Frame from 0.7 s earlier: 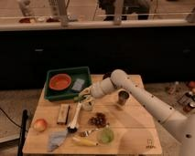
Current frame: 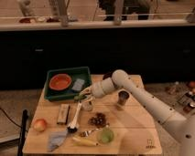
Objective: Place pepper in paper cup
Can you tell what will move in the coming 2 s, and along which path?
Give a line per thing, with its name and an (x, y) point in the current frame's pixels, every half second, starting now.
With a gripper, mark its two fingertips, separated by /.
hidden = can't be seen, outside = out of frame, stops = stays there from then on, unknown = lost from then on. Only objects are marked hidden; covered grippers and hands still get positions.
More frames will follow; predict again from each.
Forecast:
green pepper: (80, 98) (81, 98) (83, 98) (85, 100) (87, 100)
robot's right gripper: (82, 99)/(81, 98) (83, 103)/(81, 95) (87, 108)/(81, 89) stops

